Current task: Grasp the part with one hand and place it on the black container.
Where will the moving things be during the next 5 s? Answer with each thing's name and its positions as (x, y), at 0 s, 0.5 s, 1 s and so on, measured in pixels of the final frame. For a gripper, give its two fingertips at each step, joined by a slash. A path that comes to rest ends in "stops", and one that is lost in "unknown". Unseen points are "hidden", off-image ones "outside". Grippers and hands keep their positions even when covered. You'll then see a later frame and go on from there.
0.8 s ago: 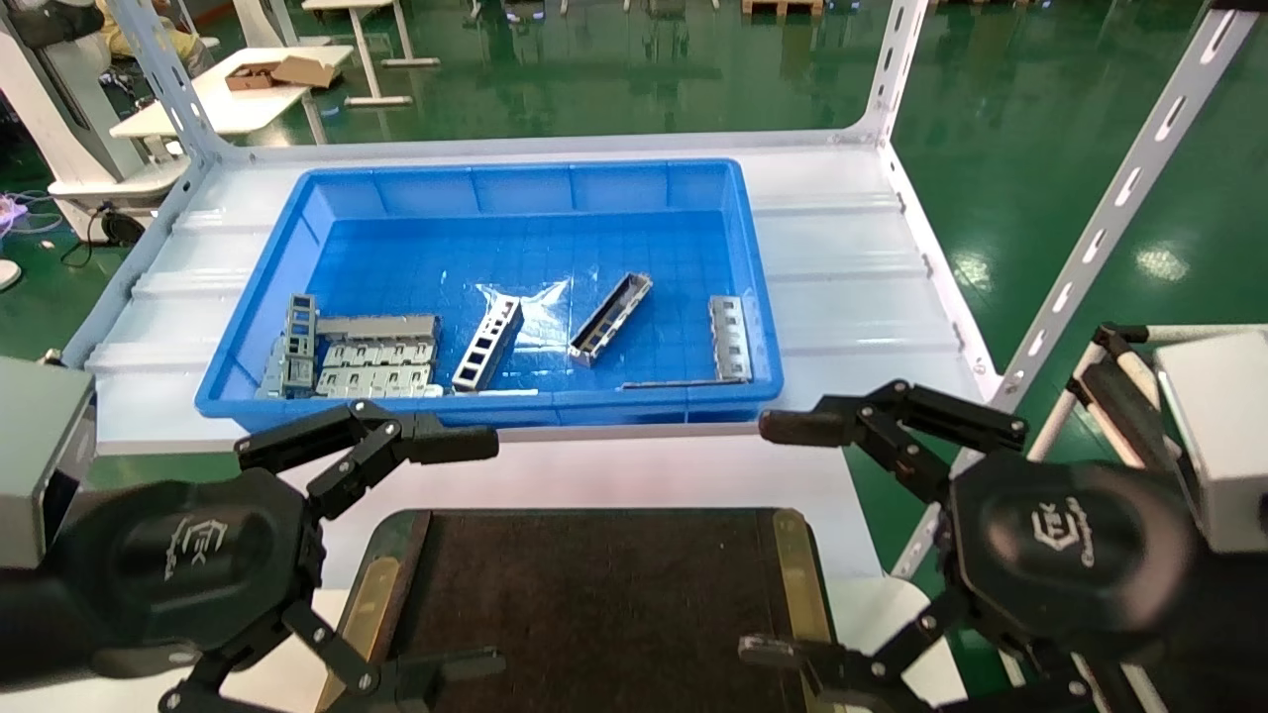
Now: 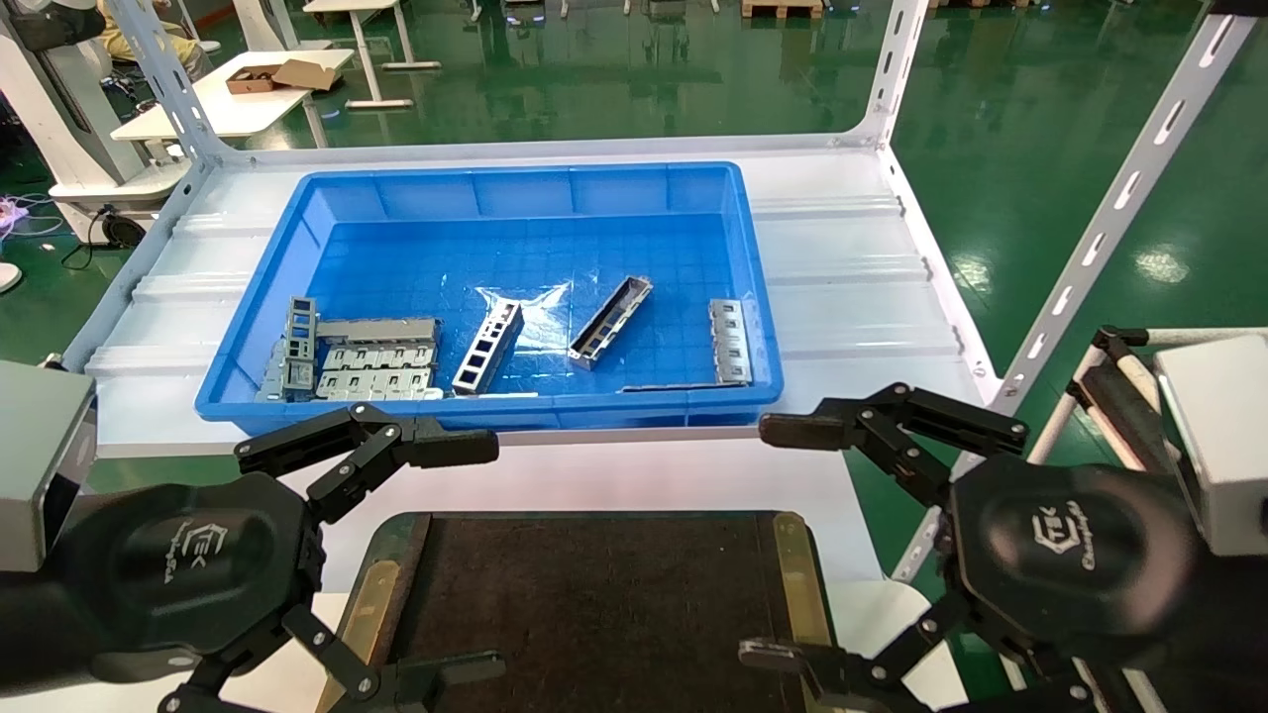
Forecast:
grey metal bracket: (610, 319) (610, 319) (610, 319) (610, 319) (610, 319) (610, 319) (610, 319) (610, 317) (617, 254) (621, 219) (606, 342)
robot's left gripper: (483, 633)/(480, 461) (497, 576)/(485, 425) (570, 410)/(537, 309) (616, 324)/(575, 255) (628, 304)/(582, 250) (612, 316)/(564, 267) (608, 337)/(564, 293) (603, 339)/(574, 310) (600, 286)/(586, 272) (597, 238)/(586, 223) (571, 352)/(564, 331)
robot's right gripper: (825, 633)/(826, 459) (825, 633)/(826, 459) (825, 633)/(826, 459) (825, 633)/(826, 459) (825, 633)/(826, 459) (825, 633)/(826, 459) (817, 622)/(820, 465) (799, 587)/(802, 488) (790, 550)/(792, 518) (790, 538)/(790, 529) (790, 538)/(790, 529)

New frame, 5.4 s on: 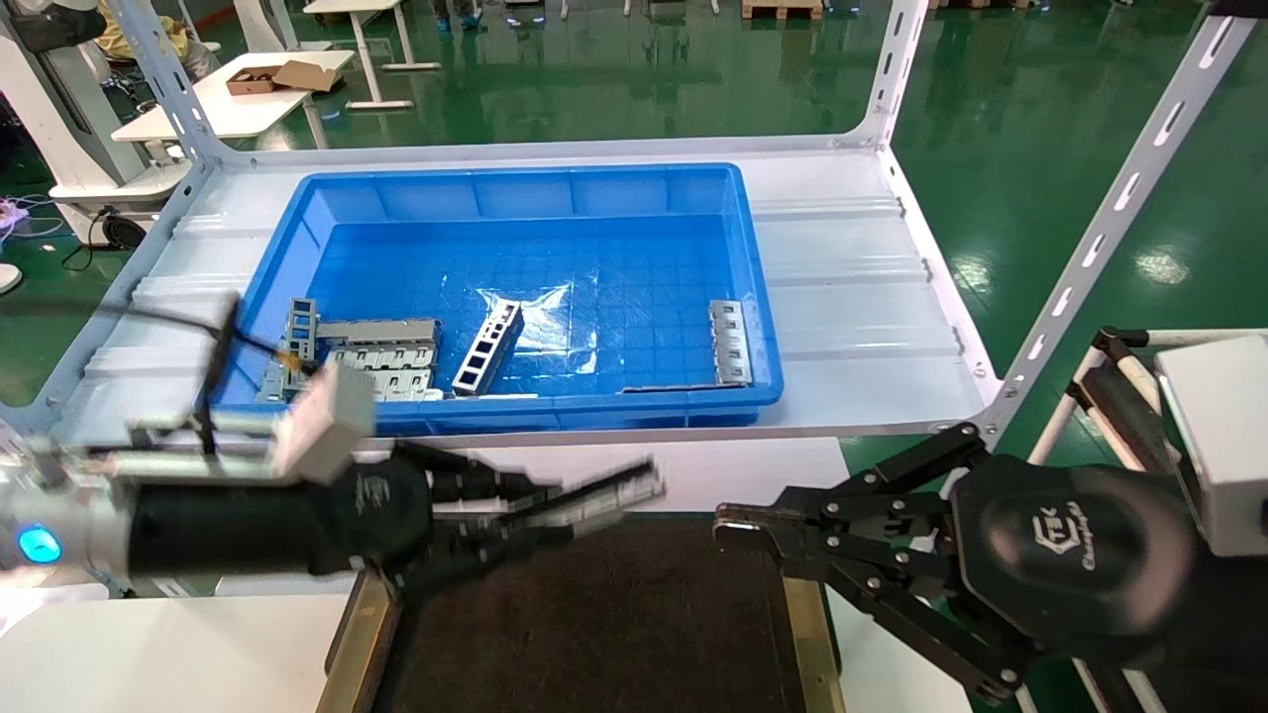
grey metal bracket: (583, 505) (573, 589) (560, 565) (560, 559) (572, 570) (577, 580) (576, 577) (578, 580) (578, 592) stops
robot's left gripper: (552, 504)/(547, 481) (548, 605)/(540, 586) (545, 589)/(532, 577) (551, 580)/(537, 572) (561, 588)/(547, 581) (569, 597)/(555, 590) (569, 592)/(555, 586) (572, 596)/(557, 589) (574, 597)/(550, 586) (578, 566)/(535, 540) (512, 557)/(467, 511)
robot's right gripper: (790, 538)/(790, 529) (790, 538)/(790, 529) (790, 538)/(790, 530) (790, 538)/(790, 530) (790, 538)/(790, 530) (790, 538)/(790, 530) (790, 538)/(790, 530) (790, 538)/(790, 529) (790, 551)/(792, 517) (800, 589)/(803, 487) (818, 623)/(820, 465)

